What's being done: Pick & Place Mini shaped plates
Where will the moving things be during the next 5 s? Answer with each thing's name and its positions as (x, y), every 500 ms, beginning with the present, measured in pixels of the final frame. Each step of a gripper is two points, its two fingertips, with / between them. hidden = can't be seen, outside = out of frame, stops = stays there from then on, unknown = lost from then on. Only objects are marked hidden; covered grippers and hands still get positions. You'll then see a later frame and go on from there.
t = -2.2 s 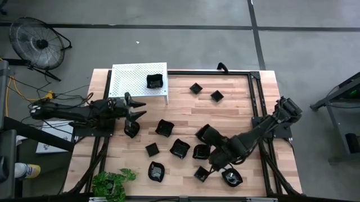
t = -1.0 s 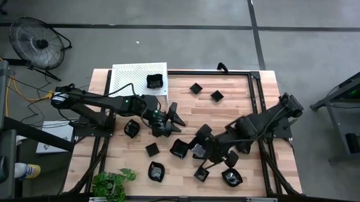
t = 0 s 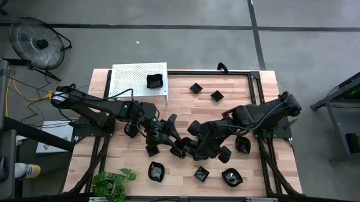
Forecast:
black wavy square plate: (185, 146) (184, 148) (183, 149) (183, 151) (183, 148) (187, 133) (175, 92) (158, 72) hidden hidden hidden
robot's left gripper: (181, 142)/(176, 147) (180, 145)/(175, 150) (176, 149)/(176, 149) (174, 151)/(174, 151) (175, 151)/(175, 151) (181, 140)/(181, 140) (172, 94)/(172, 94) (155, 79)/(155, 79) (152, 79)/(152, 79) (154, 82)/(154, 82) (155, 84)/(155, 84)
robot's right gripper: (197, 151)/(197, 151) (193, 151)/(193, 151) (193, 152)/(193, 152) (192, 152)/(191, 152) (193, 154)/(187, 147) (199, 125)/(198, 114) (218, 100)/(224, 91) (221, 92)/(228, 86) (224, 84)/(230, 77) (228, 80)/(234, 73) (226, 78)/(232, 72)

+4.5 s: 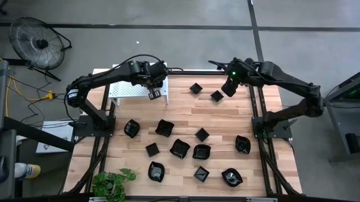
robot's left gripper: (154, 82)/(154, 82) (155, 84)/(155, 84) (157, 84)/(157, 85) (157, 84)/(157, 85) (156, 73)/(157, 77) (150, 63)/(152, 69) (156, 80)/(158, 86) (153, 104)/(154, 109) (149, 125)/(149, 130) (154, 130)/(156, 134) (159, 126)/(162, 129)
robot's right gripper: (228, 80)/(234, 73) (226, 78)/(232, 72) (226, 79)/(231, 73) (226, 80)/(231, 73) (226, 81)/(230, 74) (231, 85)/(236, 79) (233, 88)/(238, 82) (233, 94)/(237, 89) (235, 94)/(238, 89) (235, 95)/(238, 89) (235, 100)/(237, 93)

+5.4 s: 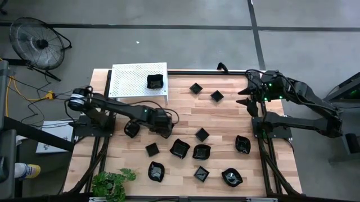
black wavy square plate: (165, 128) (165, 128) (166, 128) (166, 128) (166, 128) (168, 128) (168, 128) (169, 128) (173, 120) (171, 107) (164, 93)
robot's left gripper: (158, 127)/(162, 130) (155, 127)/(159, 130) (157, 128)/(161, 130) (159, 128)/(162, 130) (159, 129)/(163, 131) (161, 129)/(162, 130) (161, 129)/(162, 129) (162, 128)/(162, 128) (164, 121)/(164, 121) (155, 100)/(155, 100) (146, 82)/(146, 82)

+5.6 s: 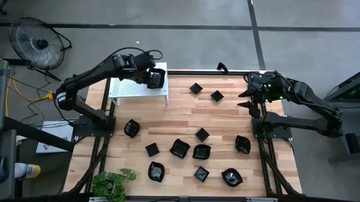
robot's left gripper: (148, 79)/(148, 79) (148, 79)/(148, 79) (151, 81)/(151, 81) (148, 83)/(148, 83) (147, 83)/(149, 83) (145, 75)/(147, 75) (151, 82)/(153, 84) (155, 107)/(157, 110) (165, 123)/(167, 125) (172, 136)/(174, 138) (172, 140)/(174, 142)

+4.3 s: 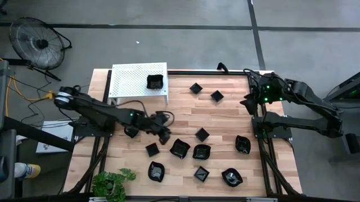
black wavy square plate: (180, 149) (180, 149) (180, 149) (180, 149) (180, 149) (180, 149) (181, 149) (181, 149) (182, 150) (180, 139) (170, 115)
robot's left gripper: (170, 131)/(171, 133) (173, 140)/(174, 142) (173, 140)/(174, 142) (174, 139)/(176, 141) (174, 140)/(177, 144) (174, 141)/(178, 145) (173, 145)/(177, 148) (173, 147)/(174, 148) (174, 148)/(174, 148) (172, 138)/(172, 138) (162, 116)/(162, 116)

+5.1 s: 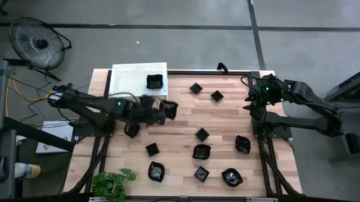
black wavy square plate: (168, 109) (161, 90) (156, 80) (155, 78) (155, 80) stops
robot's left gripper: (161, 109)/(161, 109) (154, 85)/(154, 85) (149, 82)/(149, 82) (148, 80)/(148, 80) (147, 79)/(148, 80) (146, 79)/(149, 79) (146, 72)/(149, 74) (152, 81)/(154, 84) (143, 85)/(145, 89) (154, 103)/(155, 107) (154, 117)/(155, 121)
robot's right gripper: (242, 108)/(244, 101) (242, 107)/(244, 100) (242, 106)/(245, 99) (242, 106)/(245, 99) (242, 106)/(245, 99) (242, 106)/(245, 99) (242, 106)/(245, 100) (236, 100)/(240, 96) (232, 99)/(234, 95) (220, 115)/(221, 109) (217, 138)/(218, 131)

